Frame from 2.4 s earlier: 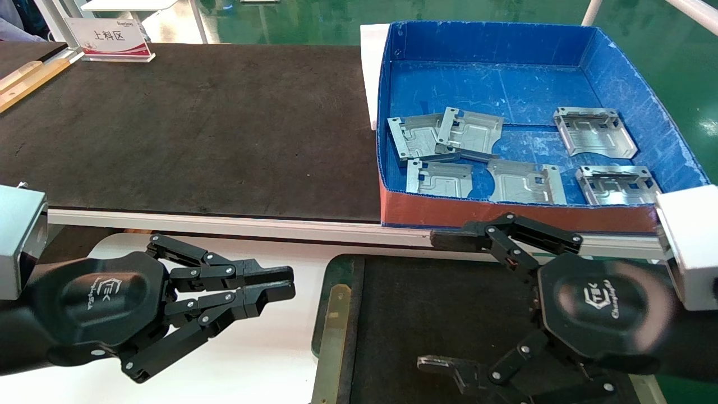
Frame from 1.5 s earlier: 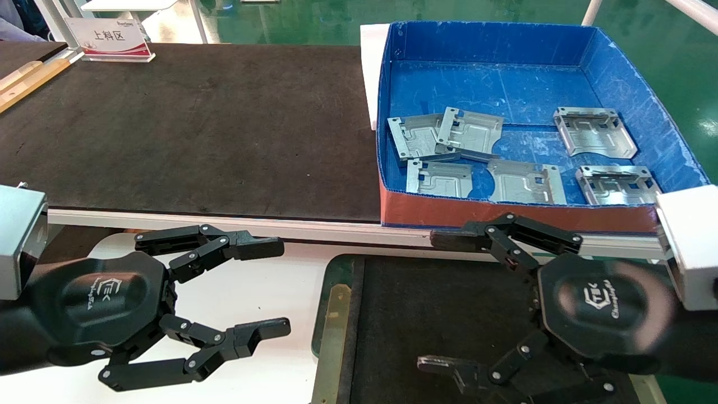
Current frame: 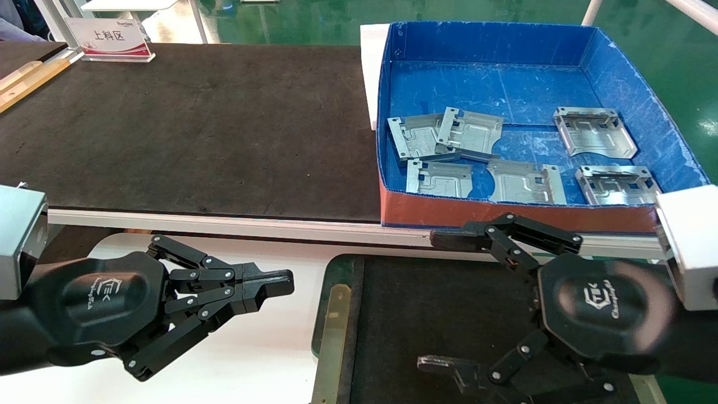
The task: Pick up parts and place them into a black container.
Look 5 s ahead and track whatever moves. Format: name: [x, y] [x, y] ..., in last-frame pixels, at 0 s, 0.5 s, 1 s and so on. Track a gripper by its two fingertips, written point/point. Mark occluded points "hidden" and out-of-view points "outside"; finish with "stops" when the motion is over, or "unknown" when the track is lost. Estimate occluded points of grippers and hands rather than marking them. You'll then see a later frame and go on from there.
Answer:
left gripper: [292, 277]/[293, 286] [292, 277]/[293, 286] [292, 277]/[293, 286] [292, 277]/[293, 286] [292, 277]/[293, 286] [286, 265]/[289, 302] [280, 251]/[285, 323] [273, 238]/[280, 341] [269, 236]/[276, 347] stops
right gripper: [432, 239]/[420, 364] [459, 178]/[432, 266] [498, 129]/[458, 185] [546, 102]/[500, 143] [589, 74]/[538, 108] [586, 83]/[544, 104] [570, 102]/[542, 107] [558, 120]/[541, 114] [559, 136]/[541, 132] [559, 137]/[544, 132] [563, 138]/[552, 132]

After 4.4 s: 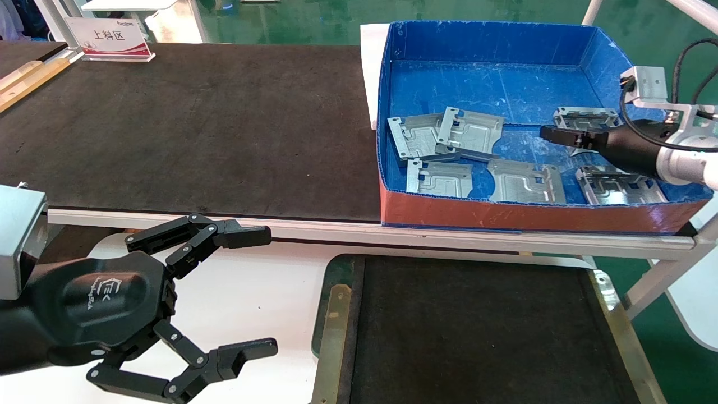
stamped silver metal plate: [595, 132] [595, 132] [596, 132] [581, 118] [546, 90] [501, 75] [452, 99] [423, 147] [416, 281] [413, 391] [430, 380]
right gripper: [559, 137]/[542, 132] [563, 138]/[551, 132] [565, 137]/[559, 132] [559, 118]/[555, 114] [533, 87]/[531, 85] [495, 71]/[492, 72] [452, 94]/[449, 98] [422, 144]/[418, 147] [426, 287]/[423, 290] [430, 403]/[427, 403] [431, 403]/[429, 403]

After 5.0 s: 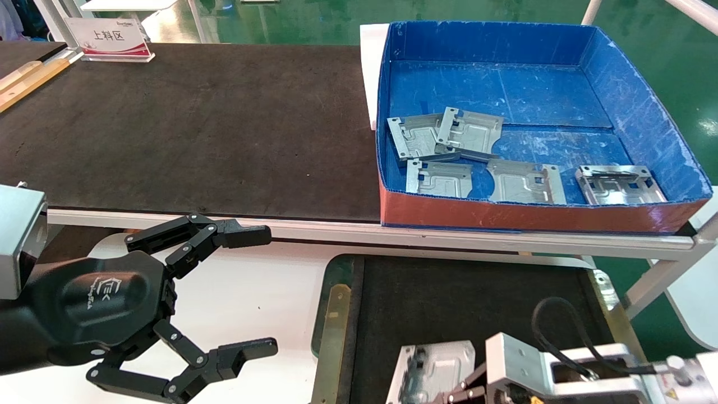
stamped silver metal plate: [430, 380] [419, 337] [408, 318] [398, 313] [395, 308] stops
right gripper: [431, 403]/[429, 403] [416, 362]/[414, 366] [401, 344]/[400, 348] [394, 337]/[393, 341] [392, 331]/[391, 335] [392, 327]/[391, 332] [391, 323]/[390, 331] [390, 319]/[389, 331] [388, 309]/[387, 333] [379, 280]/[381, 337] [389, 202]/[396, 301]

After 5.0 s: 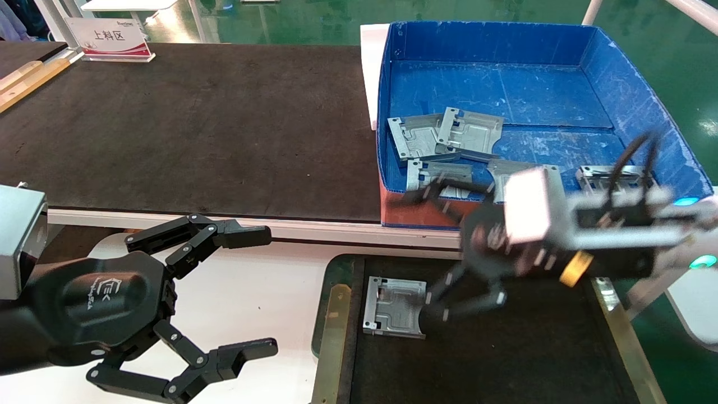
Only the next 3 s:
right gripper: [389, 202]/[396, 301] [392, 191]/[387, 286] [399, 189]/[388, 286] [410, 198]/[397, 300] [421, 213]/[407, 321] [428, 227]/[414, 342] [432, 238]/[419, 363]

